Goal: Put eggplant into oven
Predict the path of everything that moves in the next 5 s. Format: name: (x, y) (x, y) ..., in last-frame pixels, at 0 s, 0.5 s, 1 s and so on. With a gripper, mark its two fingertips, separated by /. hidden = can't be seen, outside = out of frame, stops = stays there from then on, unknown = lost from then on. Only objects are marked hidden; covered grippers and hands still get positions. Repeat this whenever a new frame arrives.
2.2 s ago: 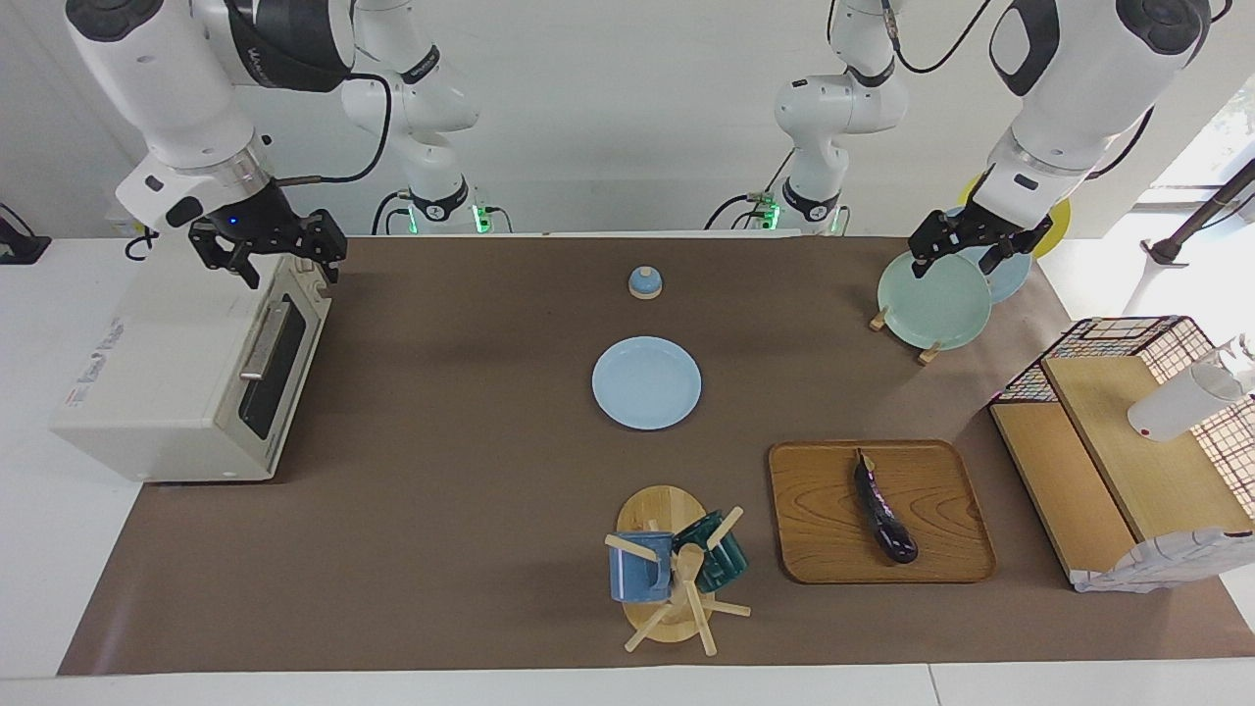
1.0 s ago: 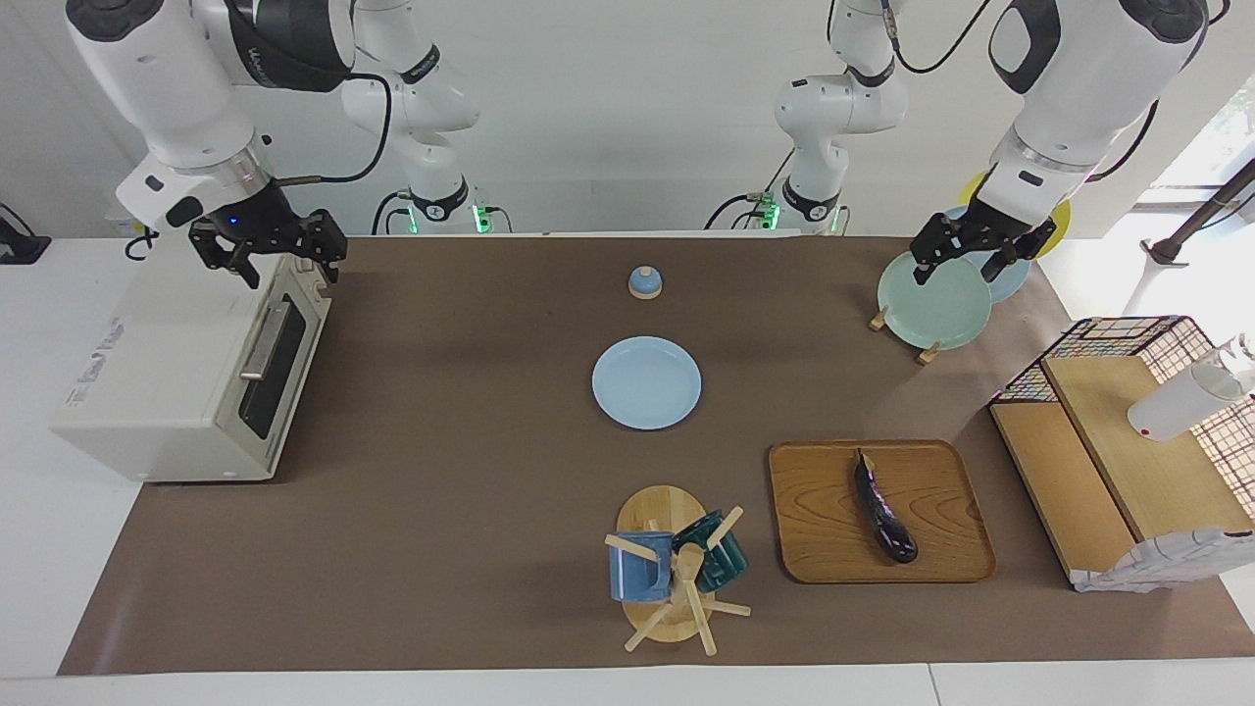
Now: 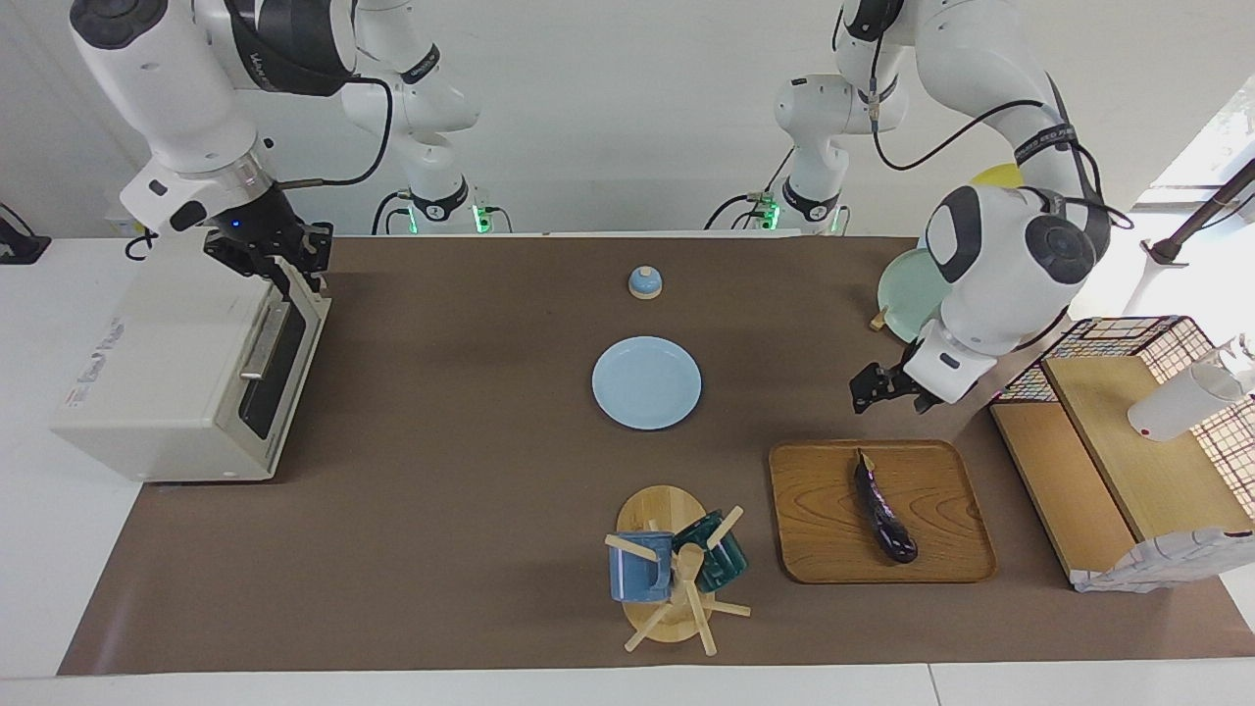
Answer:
purple eggplant: (884, 512) (884, 512) (884, 512) (884, 512) (882, 514) (880, 516) (875, 508) (760, 396) (673, 372) (649, 372) (647, 379)
oven door with glass window: (280, 369) (280, 369) (280, 369) (281, 369) (291, 373) (301, 377) (320, 386) (337, 394) stops
robot's left gripper: (860, 412)/(917, 412) (844, 474)/(898, 473) (842, 487)/(896, 488) (843, 487)/(898, 492) (849, 491)/(886, 494) (860, 493)/(878, 494) (849, 466)/(865, 467) (741, 374)/(758, 375) (654, 353)/(670, 353) (629, 359)/(643, 360) (629, 367)/(644, 367)
robot's right gripper: (286, 290)/(314, 288) (277, 317)/(277, 317) (262, 334)/(263, 334) (268, 340)/(268, 340) (276, 342)/(277, 342) (339, 360)/(339, 360) (379, 384)/(380, 384) (393, 397)/(394, 397) (398, 406)/(399, 406) (400, 400)/(402, 400) (389, 365)/(435, 364)

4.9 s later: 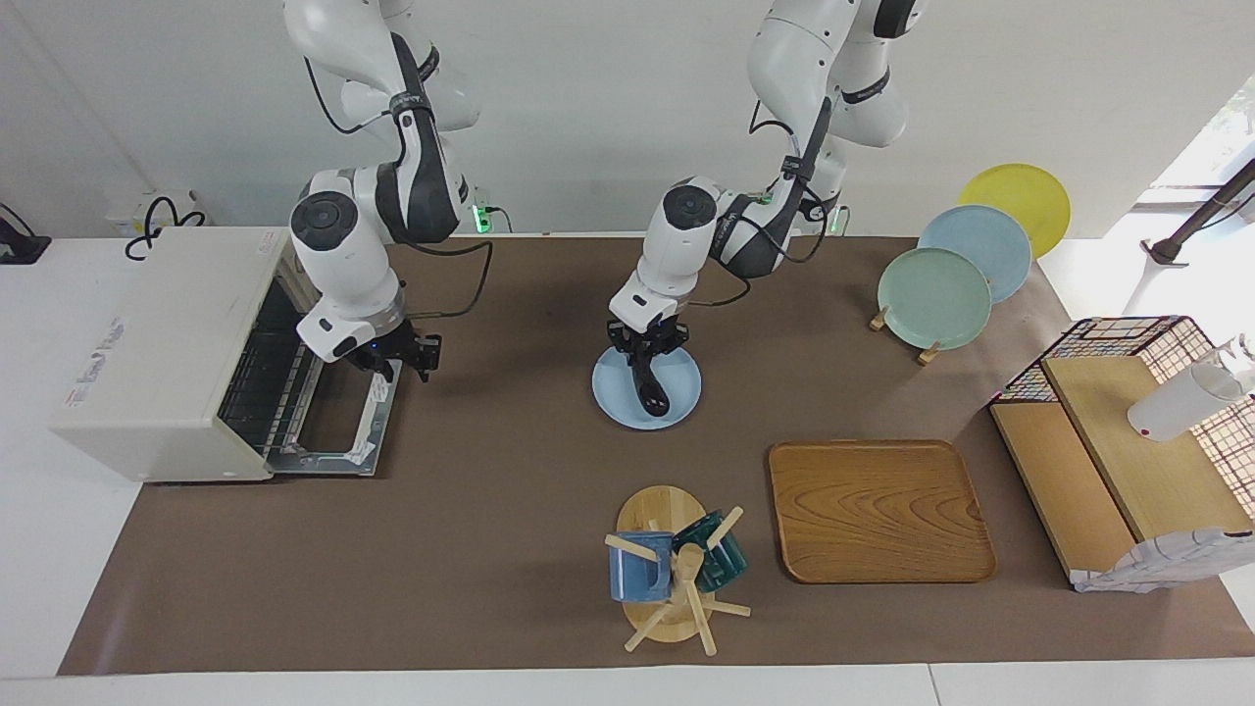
purple eggplant: (647, 378) (645, 380) (644, 382) (643, 382) (643, 382) (643, 382) (642, 381) (608, 382) (493, 384) (358, 378) (270, 379)
light blue plate: (645, 382) (645, 382) (645, 382) (645, 382) (645, 382) (645, 382) (644, 381) (613, 382) (502, 382) (378, 378) (299, 378)
robot's left gripper: (629, 366)/(644, 367) (625, 366)/(669, 366) (708, 365)/(762, 365) (827, 363)/(884, 364) (883, 311)/(944, 312) (887, 274)/(948, 276) (908, 272)/(972, 276) (908, 275)/(973, 278) (910, 275)/(975, 278) (923, 275)/(989, 276) (924, 275)/(990, 276)
robot's right gripper: (390, 372)/(429, 371) (405, 357)/(462, 352) (475, 349)/(533, 338) (616, 339)/(672, 326) (678, 375)/(726, 364) (687, 378)/(710, 373) (688, 377)/(699, 375) (669, 375)/(670, 375) (551, 375)/(552, 375) (425, 359)/(426, 359) (345, 373)/(347, 373)

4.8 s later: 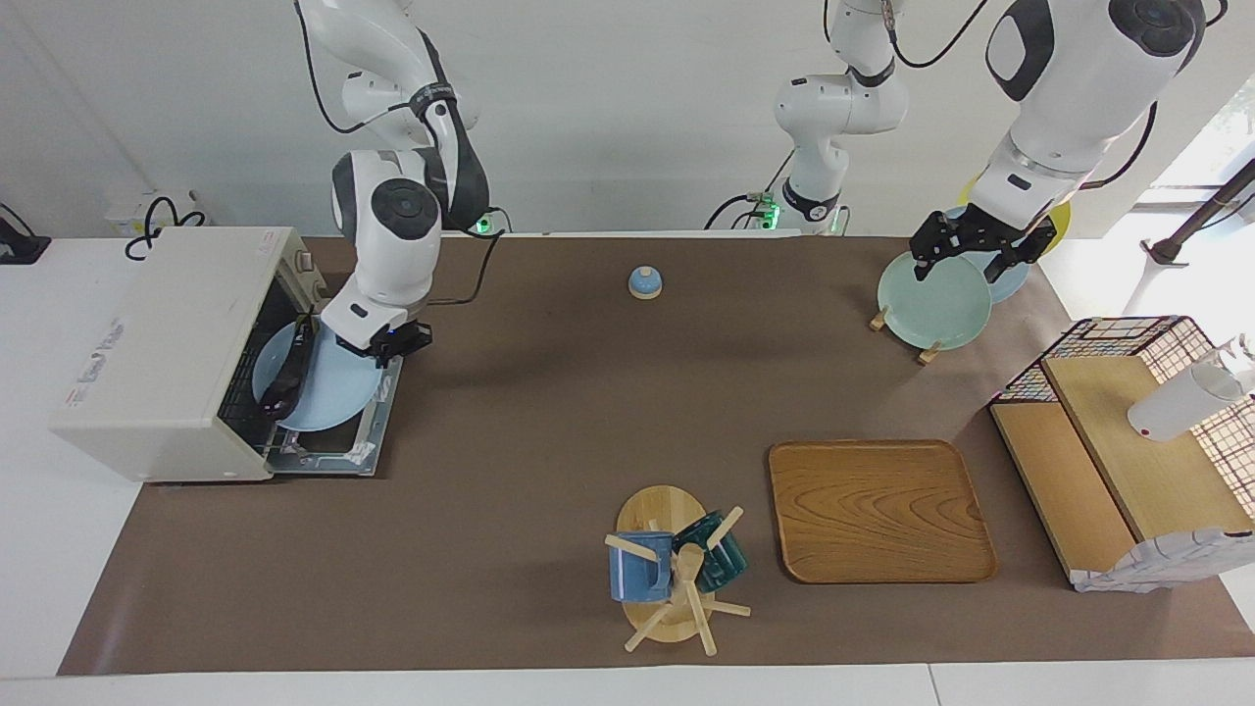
purple eggplant: (288, 373) (246, 387) (243, 384) (284, 378) (275, 378) (277, 378) (278, 378) (278, 378) (278, 378) (271, 377) (247, 377)
light blue plate: (316, 375) (278, 382) (273, 377) (277, 379) (278, 380) (278, 380) (278, 380) (278, 380) (278, 380) (273, 380) (253, 377)
oven door with glass window: (341, 396) (341, 396) (341, 396) (341, 396) (341, 396) (341, 396) (341, 396) (341, 396) (341, 396) (336, 393) (312, 382)
robot's right gripper: (377, 365)/(379, 365) (325, 371)/(327, 371) (331, 365)/(339, 365) (330, 358)/(350, 355) (403, 382)/(404, 382) (416, 404)/(416, 404) (401, 404)/(401, 403) (398, 403)/(398, 403) (398, 405)/(398, 405) (395, 402)/(395, 402) (354, 372)/(355, 372)

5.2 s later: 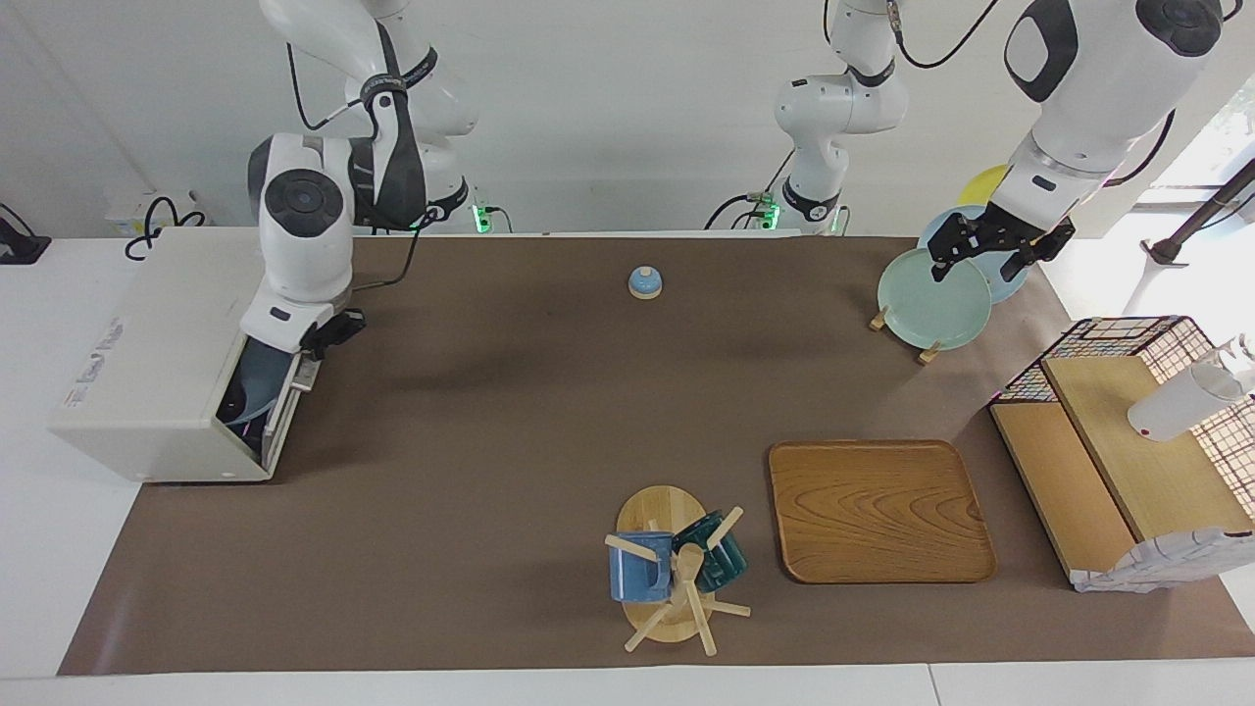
robot's right gripper: (315, 356)/(315, 356) (272, 346)/(272, 346) (275, 332)/(287, 329) (301, 320)/(337, 315) (281, 318)/(348, 309) (278, 312)/(347, 304) (277, 304)/(346, 298) (258, 292)/(328, 288) (254, 290)/(325, 287) (269, 291)/(338, 285) (270, 290)/(340, 284)

